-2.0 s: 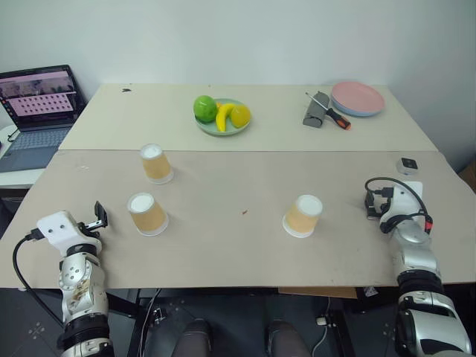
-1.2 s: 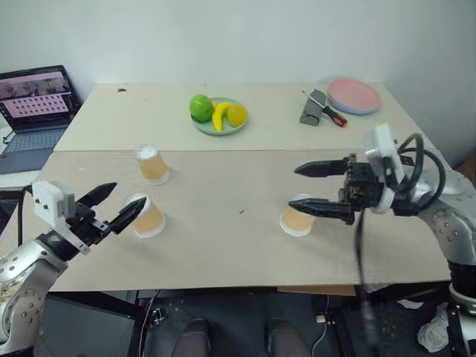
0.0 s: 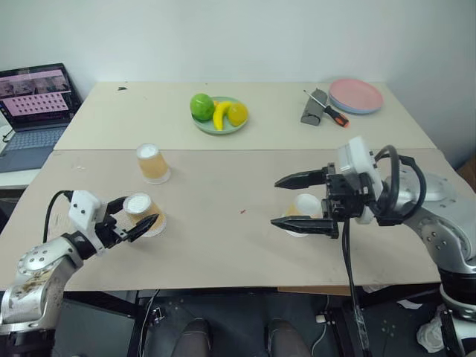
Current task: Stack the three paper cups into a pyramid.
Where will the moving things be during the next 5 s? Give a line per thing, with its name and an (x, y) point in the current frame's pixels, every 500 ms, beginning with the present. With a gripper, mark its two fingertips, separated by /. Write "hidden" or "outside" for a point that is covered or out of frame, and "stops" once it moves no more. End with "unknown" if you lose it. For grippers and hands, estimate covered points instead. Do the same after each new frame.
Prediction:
tan paper cup: (145, 214) (147, 214) (152, 203) (184, 203) (217, 202) (246, 203) stops
tan paper cup: (154, 164) (154, 164) (154, 164) (154, 164) (154, 164) (154, 164) (156, 162) (158, 161) (158, 161) (158, 161) (169, 160)
left gripper: (131, 197)/(158, 215) (135, 195)/(162, 210) (139, 186)/(164, 197) (178, 178)/(198, 196) (218, 171)/(231, 194) (245, 155)/(253, 185) (186, 155)/(206, 168) (138, 155)/(168, 157) (145, 152)/(172, 153) (147, 151)/(168, 150) (159, 150)/(181, 150)
right gripper: (274, 185)/(270, 222) (279, 181)/(273, 216) (281, 181)/(274, 215) (286, 178)/(276, 210) (291, 175)/(277, 206) (295, 173)/(280, 202) (292, 175)/(278, 203) (289, 177)/(276, 205) stops

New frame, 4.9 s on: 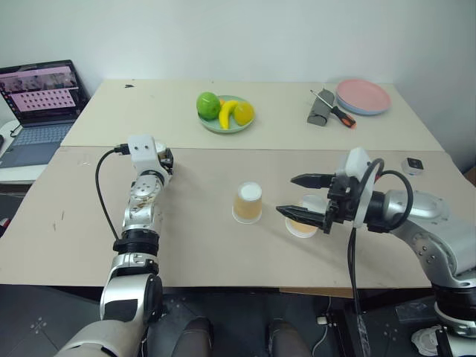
tan paper cup: (246, 203) (246, 203) (274, 242) stops
tan paper cup: (158, 159) (213, 162) (220, 199) (225, 230) (239, 235) (240, 238) (241, 240) stops
left gripper: (147, 150)/(169, 148) (206, 150)/(228, 160) (219, 182)/(231, 199) (227, 211)/(235, 236) (242, 216)/(250, 241) (241, 217)/(246, 244) (240, 218)/(243, 248) (237, 214)/(238, 246) (221, 200)/(223, 233) (215, 198)/(219, 236) (216, 195)/(219, 235)
right gripper: (290, 180)/(276, 208) (291, 181)/(275, 208) (294, 185)/(277, 211) (299, 184)/(281, 210) (306, 183)/(288, 208) (308, 182)/(290, 207) (310, 181)/(291, 207) (322, 184)/(303, 207) (362, 193)/(342, 211) (338, 190)/(321, 209) (324, 194)/(310, 212)

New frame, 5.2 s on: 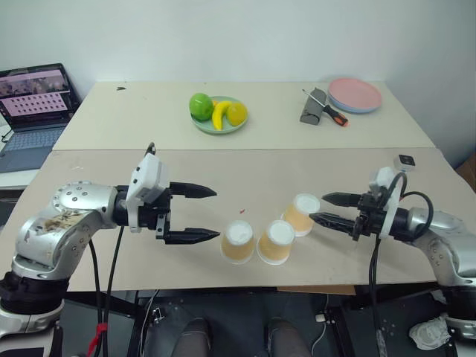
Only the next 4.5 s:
tan paper cup: (302, 216) (302, 215) (300, 212) (299, 201) (290, 172) (263, 189) (264, 201) (264, 214) (264, 216) (267, 217)
left gripper: (217, 194)/(221, 234) (216, 192)/(220, 231) (215, 191)/(221, 229) (215, 192)/(220, 230) (217, 194)/(223, 232) (221, 196)/(226, 233) (220, 196)/(226, 233) (220, 196)/(225, 233) (219, 196)/(225, 233) (199, 165)/(219, 190)
right gripper: (321, 197)/(309, 216) (312, 202)/(299, 221) (308, 195)/(295, 214) (309, 188)/(295, 204) (306, 152)/(291, 179) (277, 163)/(269, 197) (272, 175)/(267, 212) (267, 187)/(265, 227) (259, 189)/(263, 231) (310, 136)/(298, 165)

